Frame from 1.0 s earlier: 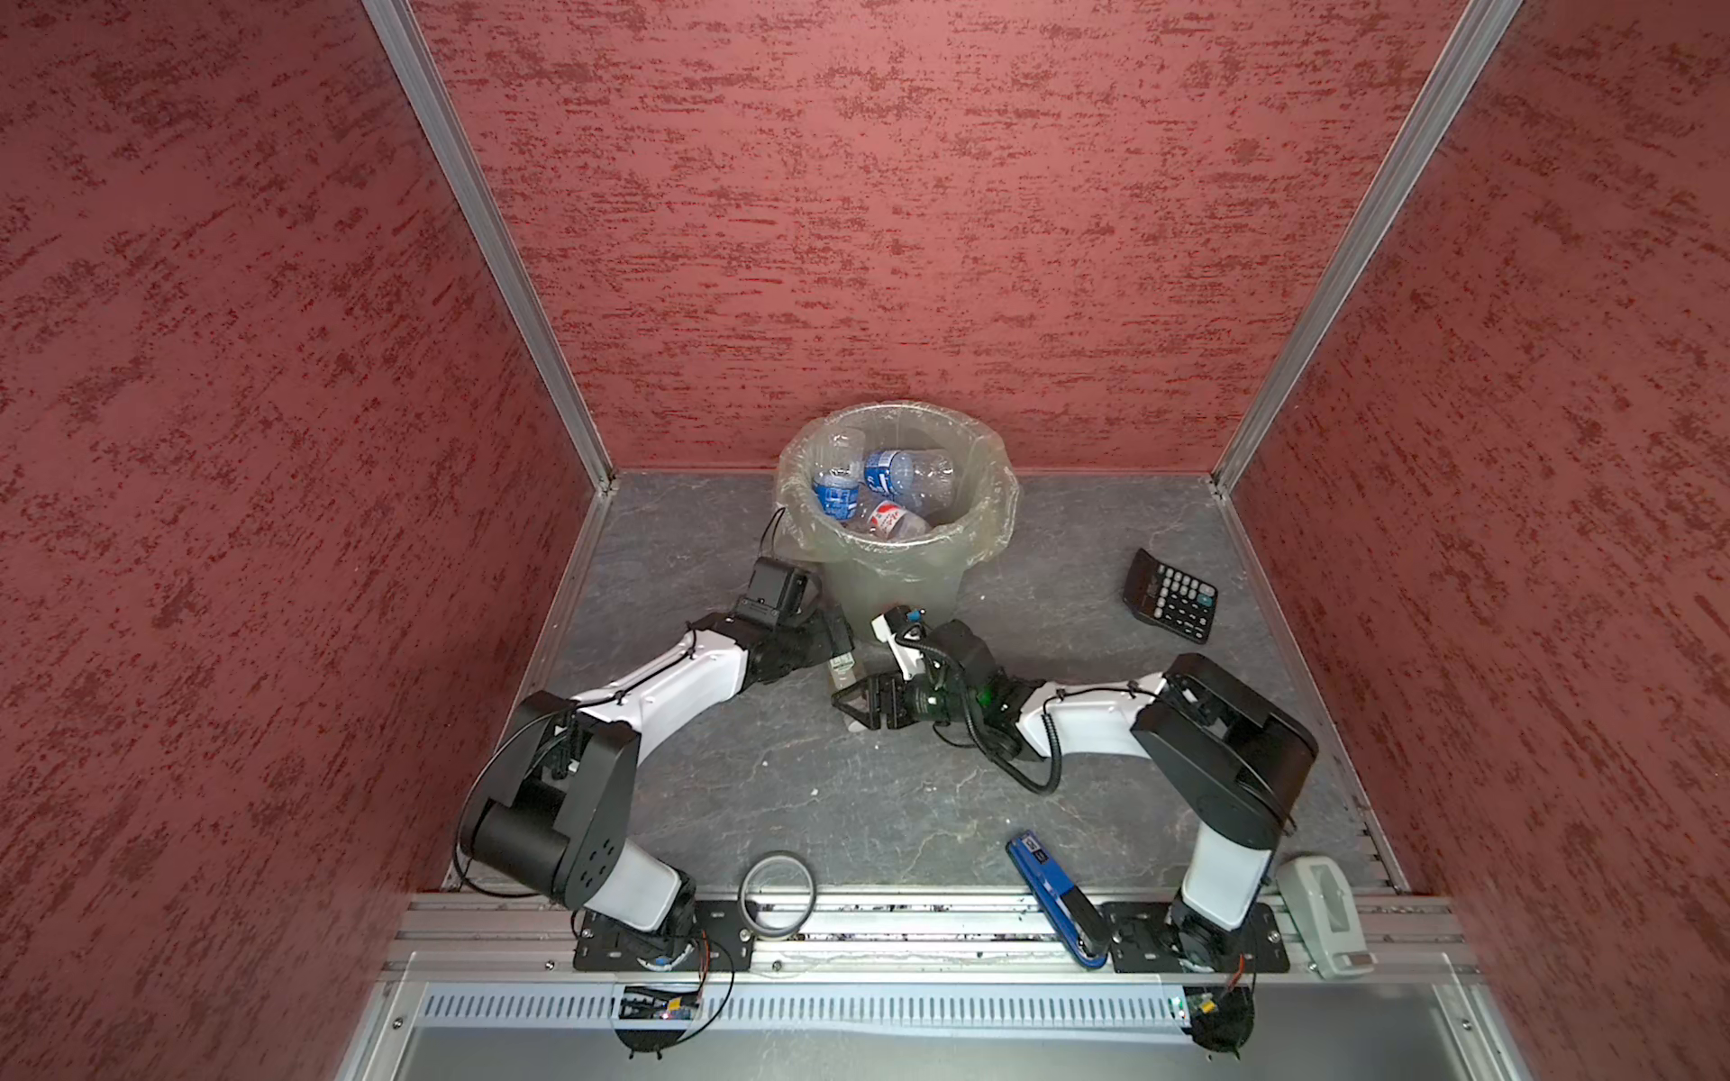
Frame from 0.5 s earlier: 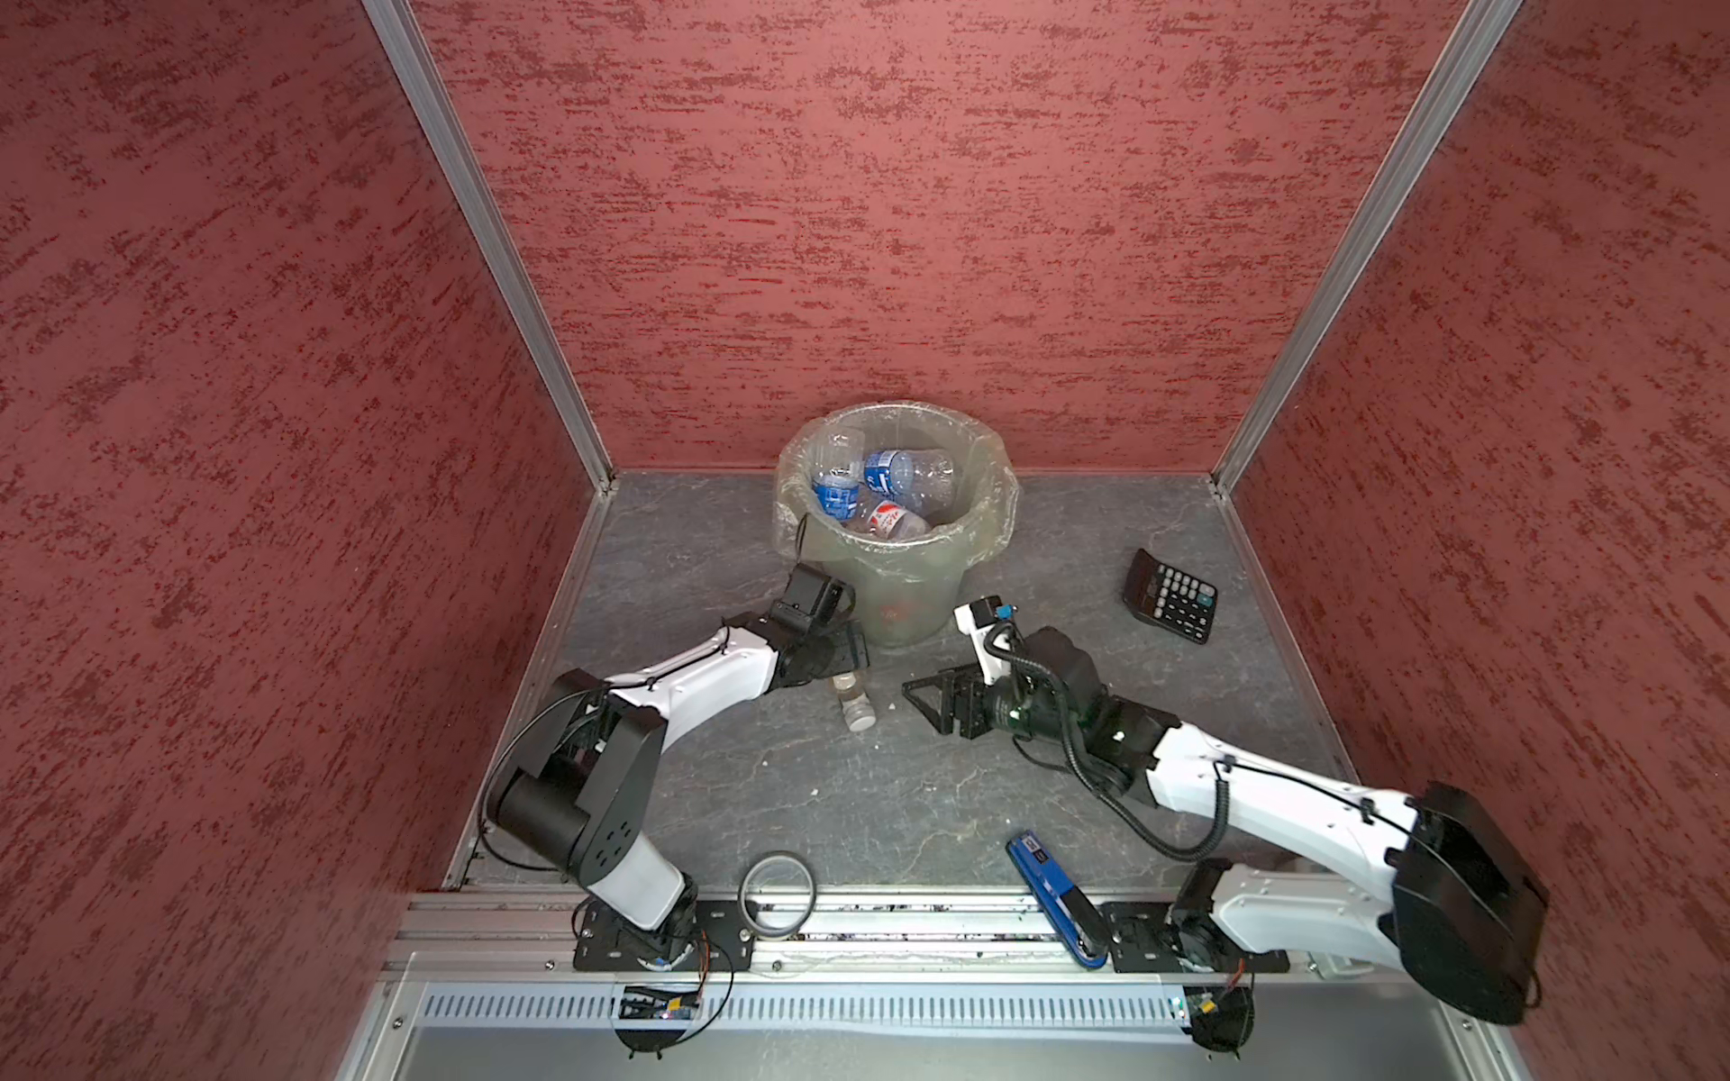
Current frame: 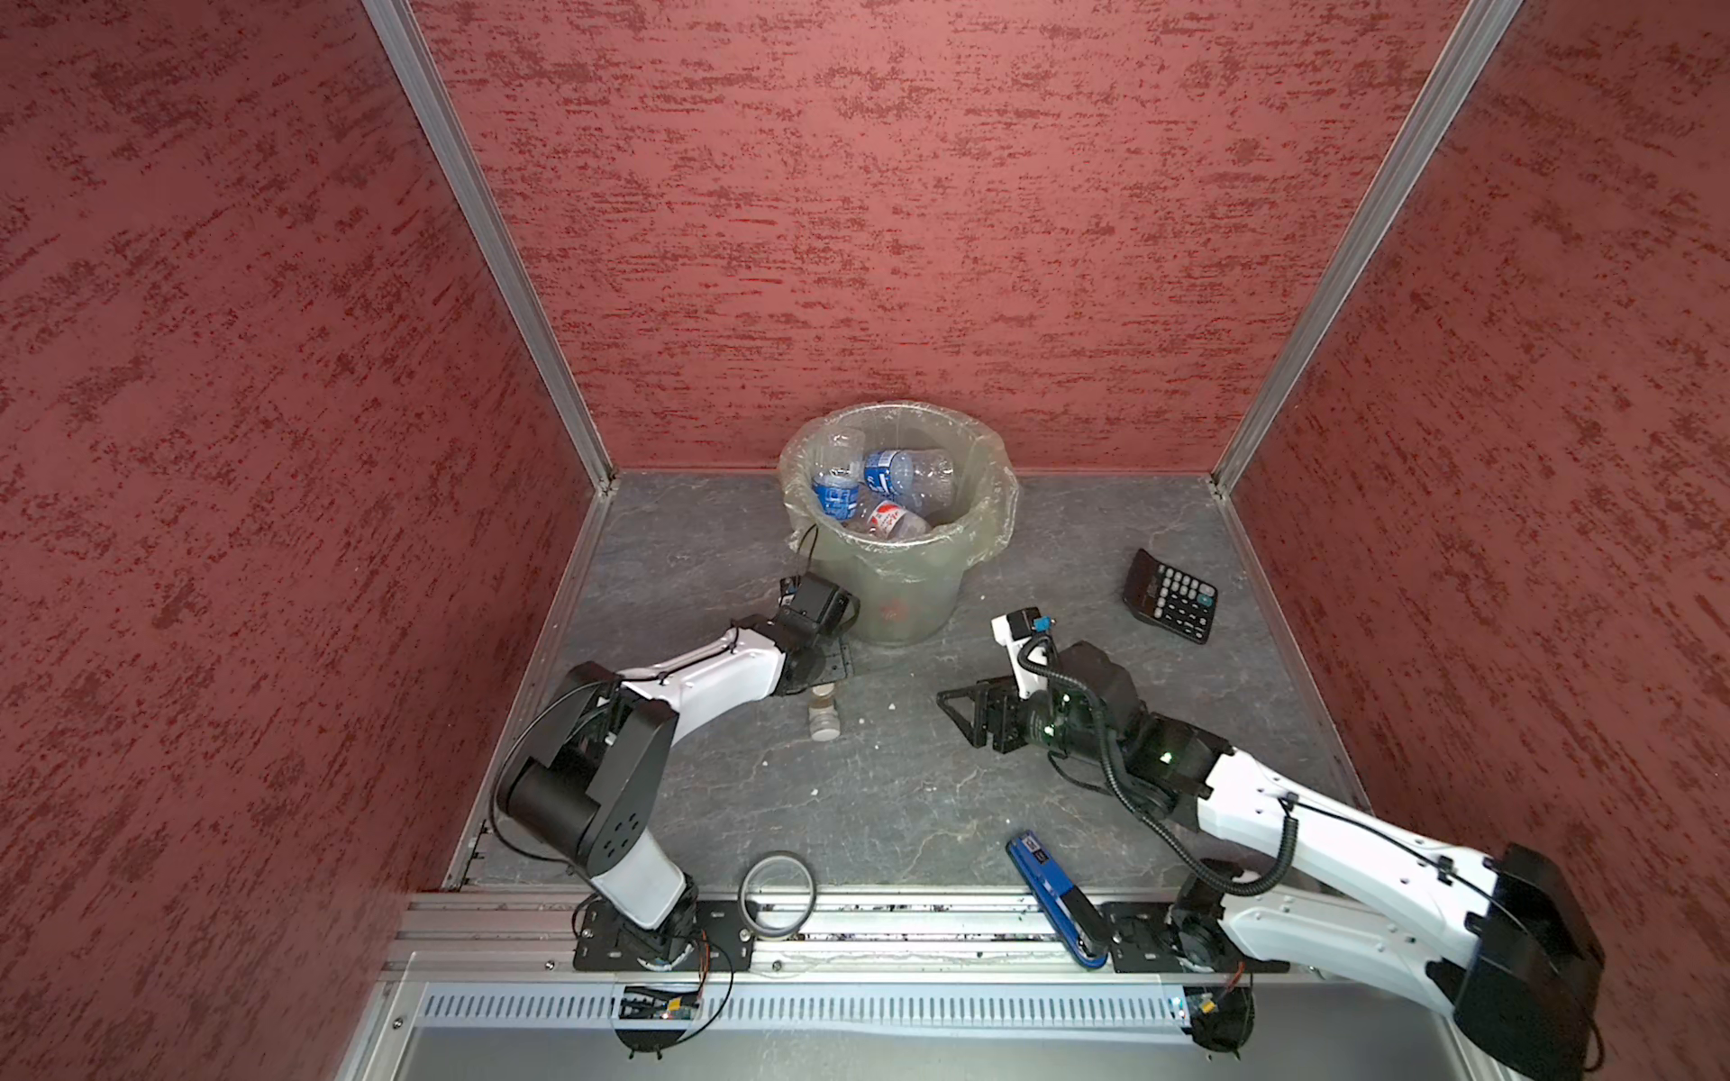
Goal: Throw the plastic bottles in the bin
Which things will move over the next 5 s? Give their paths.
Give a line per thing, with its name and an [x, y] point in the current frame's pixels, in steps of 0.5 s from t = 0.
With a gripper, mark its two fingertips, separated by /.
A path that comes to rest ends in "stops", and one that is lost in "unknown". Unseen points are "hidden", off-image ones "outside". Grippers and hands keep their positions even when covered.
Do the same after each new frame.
clear plastic bottle with pale label: [825, 708] [822, 704] [818, 712] [807, 719] [785, 713] [802, 635] [857, 522] [929, 472] [905, 489] stops
robot's left gripper: [790, 669]/[838, 659] [782, 664]/[832, 654] [791, 666]/[831, 655] [788, 678]/[817, 672] [769, 680]/[800, 677] [735, 649]/[769, 652] [835, 438]/[877, 444] [831, 383]/[906, 389] [799, 417]/[872, 420] [744, 504]/[811, 496] [674, 549]/[734, 522]
robot's right gripper: [938, 698]/[975, 688] [938, 701]/[975, 691] [941, 704]/[977, 694] [948, 702]/[982, 693] [950, 702]/[984, 693] [961, 696]/[997, 687] [975, 684]/[1011, 676] [989, 687]/[1028, 679] [984, 682]/[1039, 673] [1017, 643]/[1079, 640] [1070, 605]/[1135, 617]

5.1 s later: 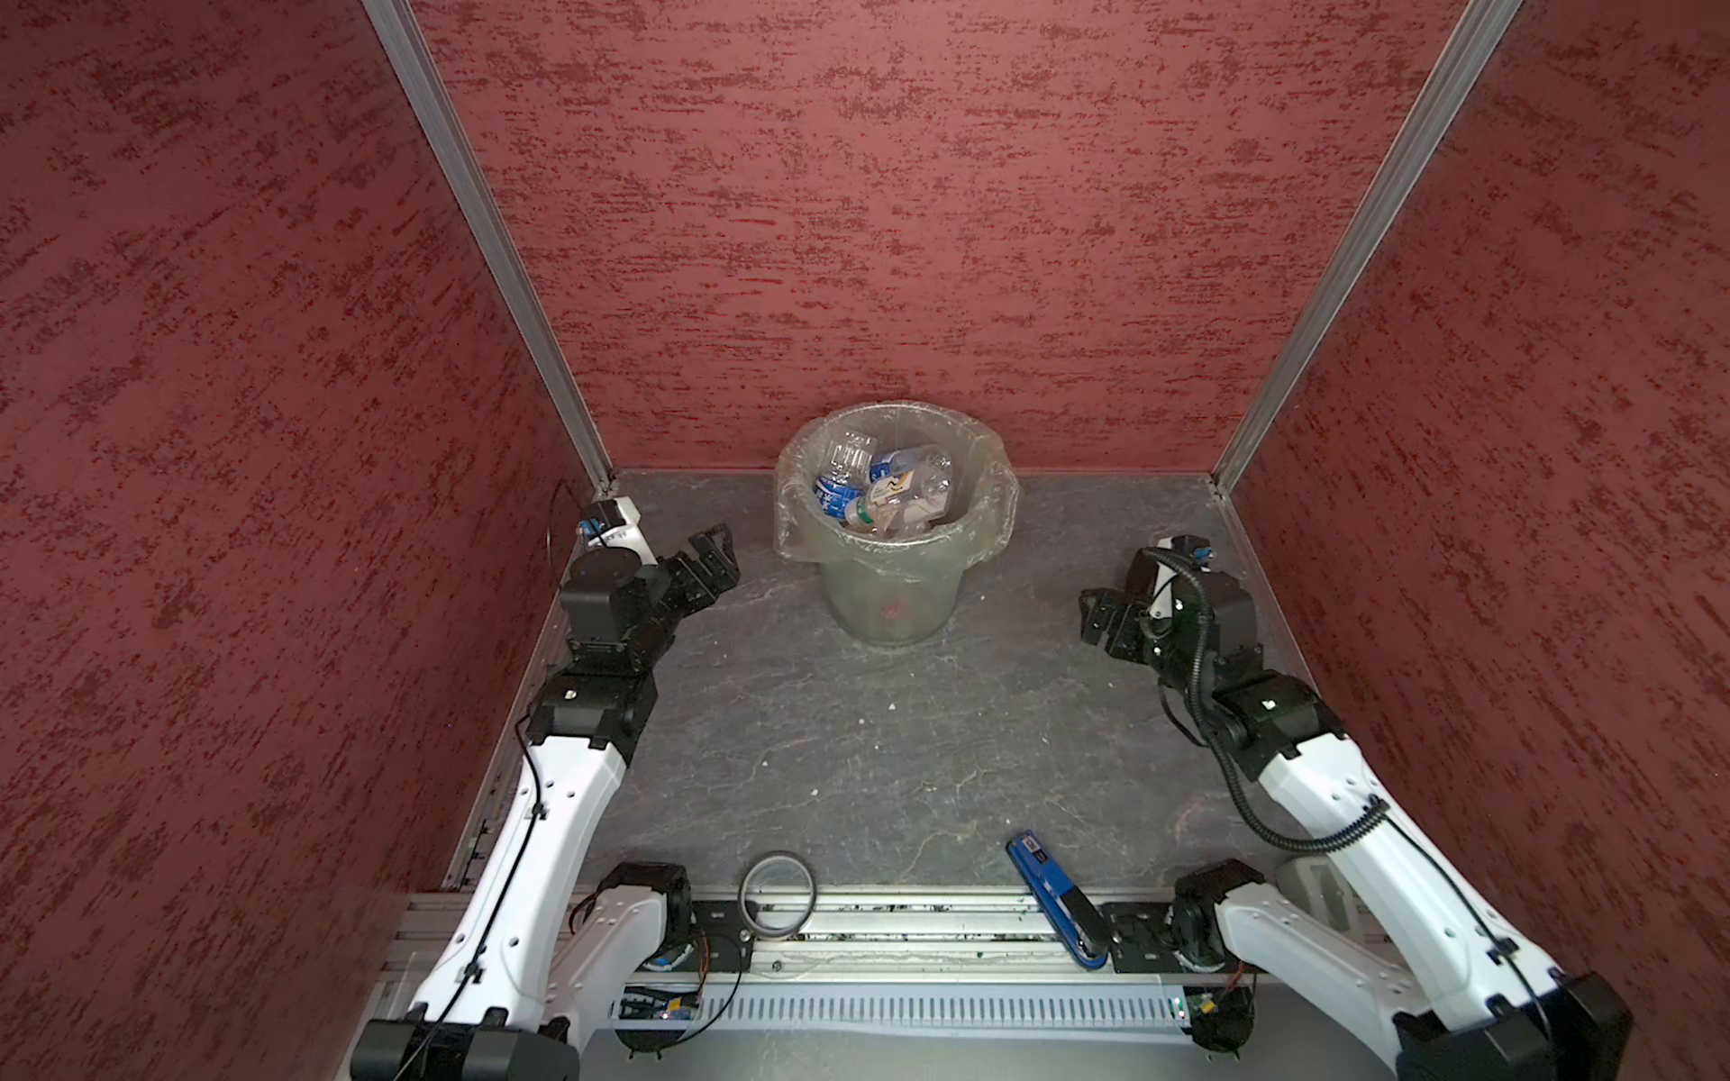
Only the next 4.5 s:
robot's left gripper: [666, 558]/[725, 529] [653, 571]/[718, 546] [659, 582]/[728, 569] [656, 611]/[725, 602] [662, 608]/[727, 603] [686, 606]/[745, 608] stops
robot's right gripper: [1082, 595]/[1148, 611] [1130, 568]/[1195, 596] [1150, 572]/[1214, 603] [1172, 560]/[1241, 588] [1163, 565]/[1233, 589] [1159, 563]/[1232, 582] [1140, 569]/[1213, 580] [1129, 581]/[1199, 590] [1132, 595]/[1199, 607] [1128, 595]/[1193, 604]

